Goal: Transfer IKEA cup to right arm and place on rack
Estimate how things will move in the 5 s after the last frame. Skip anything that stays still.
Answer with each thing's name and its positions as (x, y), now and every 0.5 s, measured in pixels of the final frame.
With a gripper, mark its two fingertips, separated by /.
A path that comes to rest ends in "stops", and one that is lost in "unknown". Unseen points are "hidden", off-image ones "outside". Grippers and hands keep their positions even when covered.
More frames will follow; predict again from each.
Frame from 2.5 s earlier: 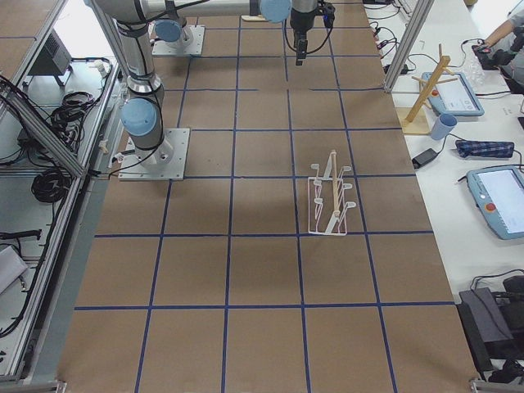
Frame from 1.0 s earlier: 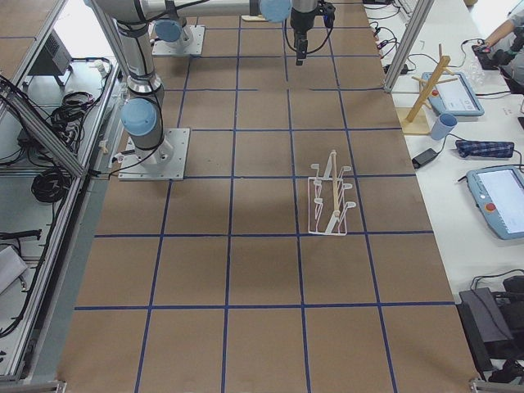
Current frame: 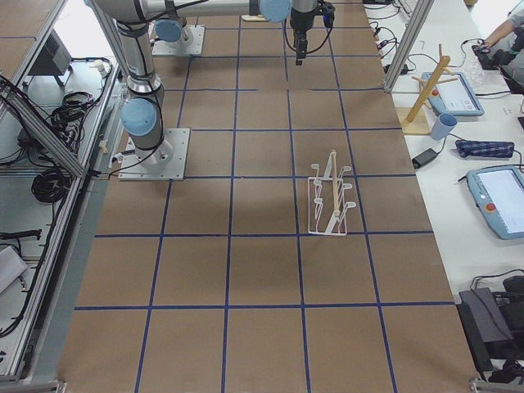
robot's left gripper: outside outside outside outside outside outside outside outside/(274, 2) (280, 2)/(277, 4) (279, 0)/(279, 0) outside

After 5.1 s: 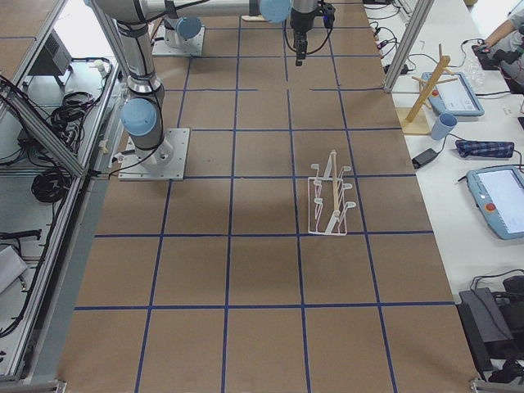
light blue cup: hidden hidden hidden hidden hidden (292, 6) (292, 6) (292, 6) (292, 6) (292, 11) (295, 52)
robot's left gripper: outside outside outside (294, 5)/(294, 4) (292, 8)/(292, 7) (290, 12)/(290, 11) (290, 13)/(290, 12) (291, 12)/(291, 12) (291, 14)/(292, 13) (285, 20)/(299, 1) (284, 19)/(299, 0)
robot's right gripper: (297, 48)/(299, 65) (302, 52)/(303, 71) (302, 39)/(299, 64) (307, 5)/(302, 34) outside/(297, 26) outside/(300, 21) outside/(300, 21) outside/(299, 20) outside/(299, 16) (304, 2)/(300, 20) (307, 22)/(303, 41)

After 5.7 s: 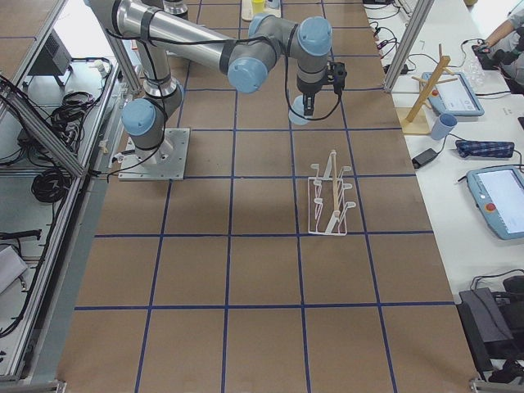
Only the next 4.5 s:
light blue cup: (300, 111) (314, 140) (315, 153) (315, 163) (316, 170) stops
robot's left gripper: outside outside outside outside/(271, 2) outside/(276, 1) outside stops
robot's right gripper: (308, 98)/(308, 114) (320, 127)/(321, 141) (322, 140)/(323, 154) (321, 152)/(321, 166) (323, 157)/(323, 171) (326, 148)/(326, 170) (321, 123)/(321, 146) (299, 91)/(298, 113) (290, 54)/(291, 73) (289, 40)/(290, 56)

